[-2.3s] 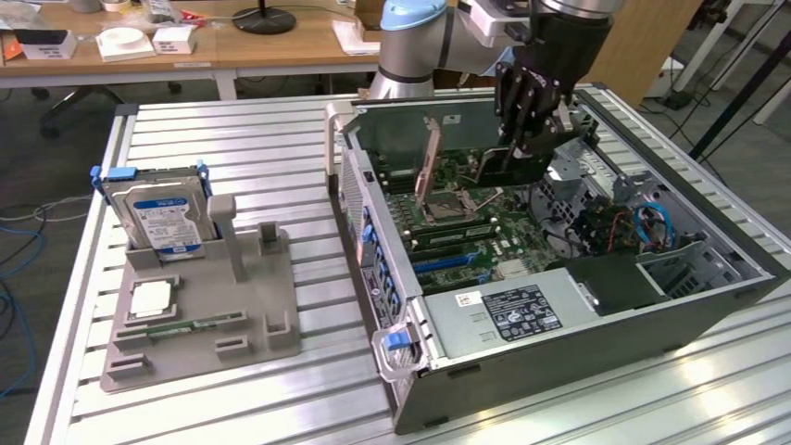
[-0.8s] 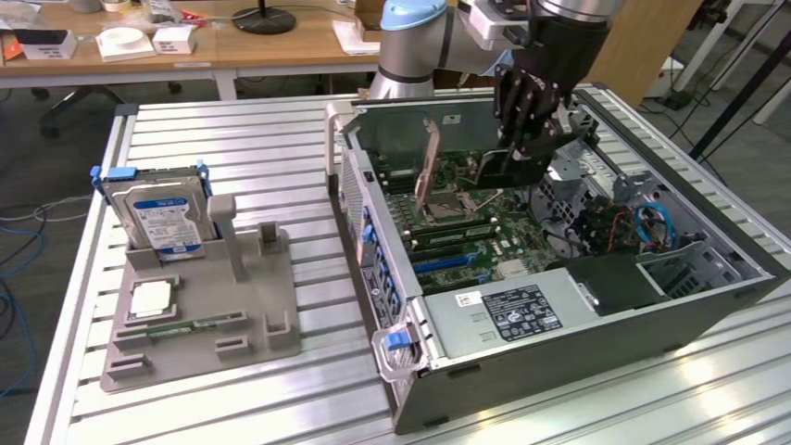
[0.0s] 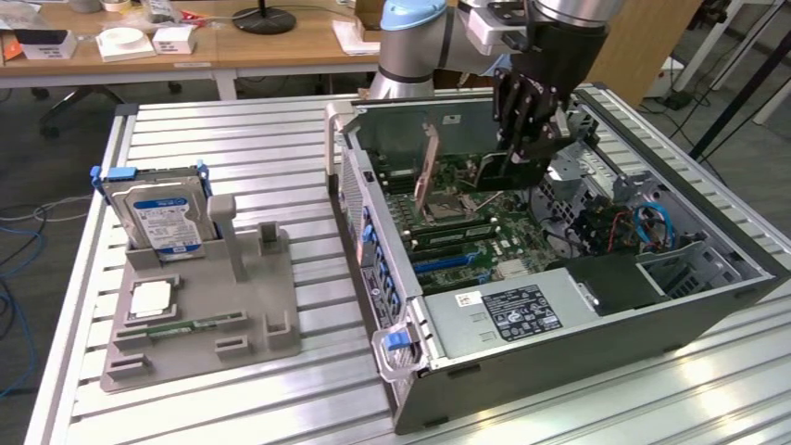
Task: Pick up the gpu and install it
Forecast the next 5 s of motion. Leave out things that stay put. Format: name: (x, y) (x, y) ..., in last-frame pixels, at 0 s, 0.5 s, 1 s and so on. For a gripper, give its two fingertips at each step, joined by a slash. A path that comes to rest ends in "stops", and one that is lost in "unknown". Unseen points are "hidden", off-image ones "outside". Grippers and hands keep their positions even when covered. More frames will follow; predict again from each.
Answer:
graphics card: (482, 171) (481, 172) (481, 174) (480, 176) (480, 178) (479, 180) (478, 182) stops
robot gripper: (510, 163)/(507, 156) (510, 165)/(507, 157) (510, 166)/(506, 159) (509, 169)/(506, 161) (508, 171)/(505, 163) (508, 173)/(504, 165) (507, 174)/(503, 167) stops

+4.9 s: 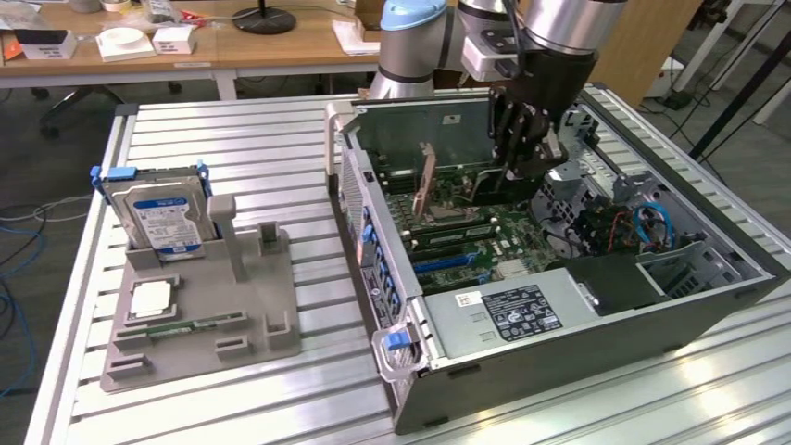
graphics card: (477, 187) (476, 191) (475, 195) (475, 197) (475, 198) stops
robot gripper: (506, 179)/(502, 172) (504, 183)/(501, 176) (502, 187)/(500, 180) (501, 190)/(499, 182) (501, 191)/(498, 184) (501, 192)/(498, 185) (501, 194)/(498, 187) stops

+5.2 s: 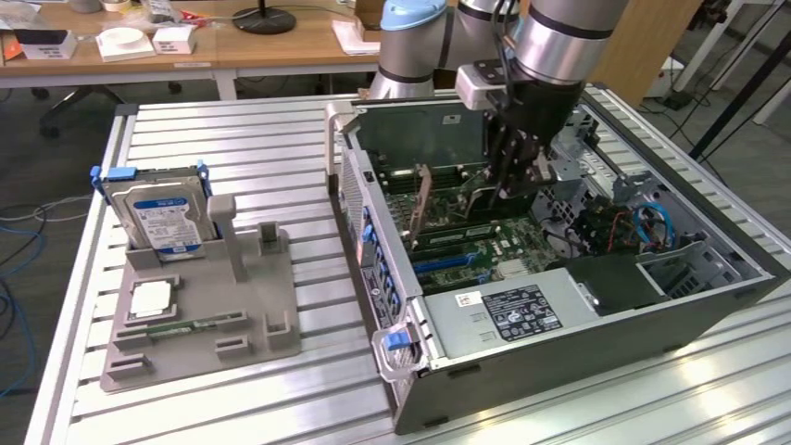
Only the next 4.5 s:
graphics card: (472, 204) (472, 205) (472, 207) (471, 208) (471, 210) (470, 212) (470, 214) (469, 217) (467, 221) (464, 226)
robot gripper: (498, 199)/(496, 192) (498, 200)/(495, 193) (497, 201)/(495, 194) (497, 203)/(495, 195) (497, 204)/(494, 196) (496, 206)/(494, 198) (496, 208)/(493, 201) (494, 211)/(492, 204) (491, 215)/(489, 207) (489, 219)/(486, 212)

